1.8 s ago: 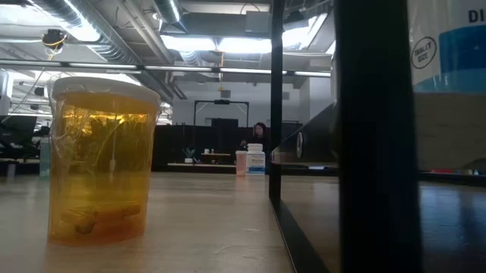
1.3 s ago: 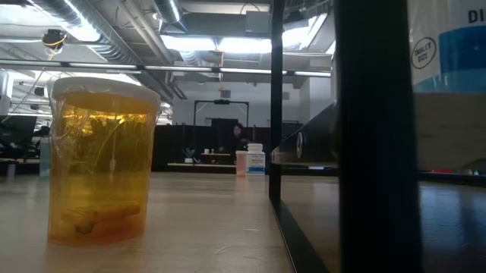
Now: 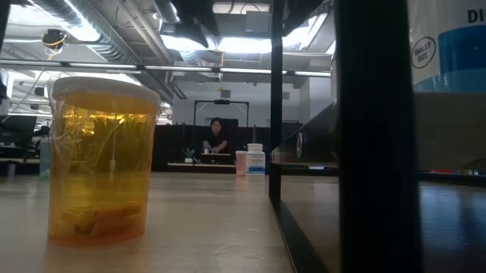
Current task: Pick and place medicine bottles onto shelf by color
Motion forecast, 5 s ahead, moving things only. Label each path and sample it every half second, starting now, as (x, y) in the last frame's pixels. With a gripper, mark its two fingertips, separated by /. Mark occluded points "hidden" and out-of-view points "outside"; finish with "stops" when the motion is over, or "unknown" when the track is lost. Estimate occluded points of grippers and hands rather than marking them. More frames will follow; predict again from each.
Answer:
robot's left gripper: (210, 49)/(219, 38) (236, 86)/(237, 78) (240, 113)/(238, 106) (241, 116)/(241, 108) (244, 119)/(245, 112) (237, 125)/(242, 116) (229, 128)/(236, 122) (231, 130)/(238, 124) (232, 130)/(239, 126) (238, 129)/(243, 126) (238, 129)/(244, 126)
robot's right gripper: (288, 25)/(284, 32) (282, 27)/(279, 32) (277, 28)/(275, 33) (277, 66)/(277, 70) (274, 70)/(274, 74) stops

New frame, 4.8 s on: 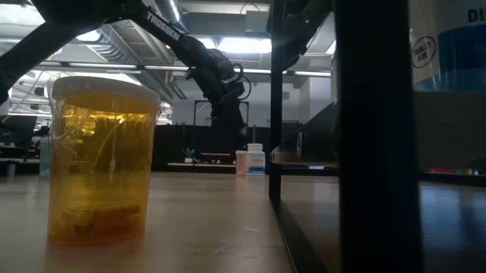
amber pill bottle with white cap: (102, 160) (102, 160) (102, 160) (103, 160) (104, 161) (112, 161) (119, 161) stops
robot's left gripper: (238, 129)/(244, 126) (239, 128)/(244, 125) (240, 135)/(245, 132) (242, 147)/(246, 145) (245, 148)/(249, 146) (249, 148)/(252, 147) (237, 144)/(241, 142) (222, 108)/(217, 100) (202, 71)/(194, 54) (196, 66)/(192, 51) (200, 65)/(198, 55)
robot's right gripper: (272, 68)/(272, 73) (272, 67)/(272, 73) (272, 67)/(272, 73) (269, 66)/(270, 71) (269, 66)/(270, 71) (269, 66)/(269, 71) (269, 66)/(269, 71) (276, 70)/(275, 74) (288, 71)/(283, 76) (305, 49)/(296, 57) (298, 48)/(289, 55)

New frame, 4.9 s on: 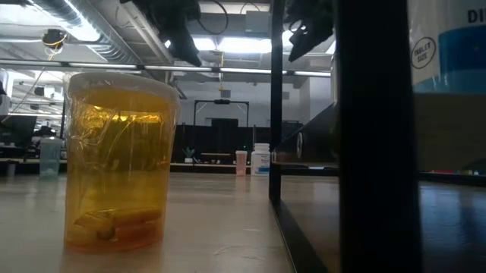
robot's right gripper: (299, 49)/(290, 56) (288, 45)/(282, 52) (276, 68)/(271, 73) (268, 79)/(264, 82) (269, 81)/(262, 88) (271, 89)/(264, 93) (274, 99)/(269, 103) (289, 100)/(283, 105) (314, 72)/(314, 82) (338, 66)/(340, 77) (357, 77)/(358, 87)

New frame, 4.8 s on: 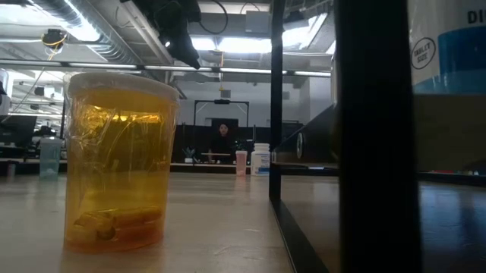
robot's right gripper: (353, 70)/(353, 81) (359, 89)/(362, 99) (365, 118)/(375, 121) (367, 139)/(379, 139) (363, 146)/(375, 146) (361, 147)/(374, 146) (362, 147)/(375, 145) (361, 151)/(378, 148) (361, 151)/(382, 147) (359, 151)/(379, 147) (361, 158)/(383, 154)

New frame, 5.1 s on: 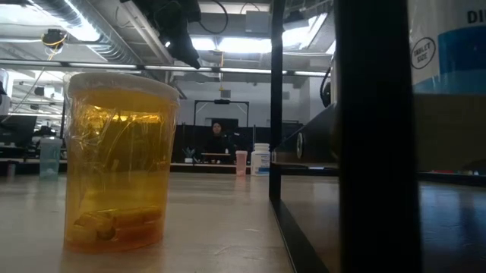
robot's left gripper: (199, 67)/(198, 58) (199, 67)/(198, 58) (199, 67)/(198, 58) (199, 67)/(198, 58) (199, 67)/(198, 58) (199, 67)/(198, 58) (199, 67)/(198, 58) (199, 67)/(198, 58) (201, 65)/(198, 56) (214, 47)/(204, 34) (235, 8)/outside
robot's right gripper: (362, 161)/(384, 156) (360, 158)/(379, 154) (360, 158)/(378, 154) (365, 164)/(384, 160) (363, 166)/(380, 163) (364, 166)/(377, 163) (367, 165)/(374, 164) (364, 158)/(370, 157) (374, 110)/(378, 112) (372, 53)/(370, 59) (402, 20)/(391, 30)

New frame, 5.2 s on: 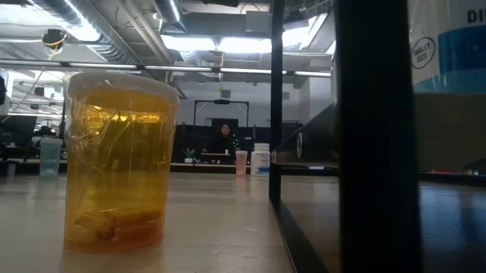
robot's left gripper: (238, 5)/outside outside outside outside outside outside outside stops
robot's right gripper: (410, 21)/(398, 32) outside outside outside outside outside outside outside outside outside outside

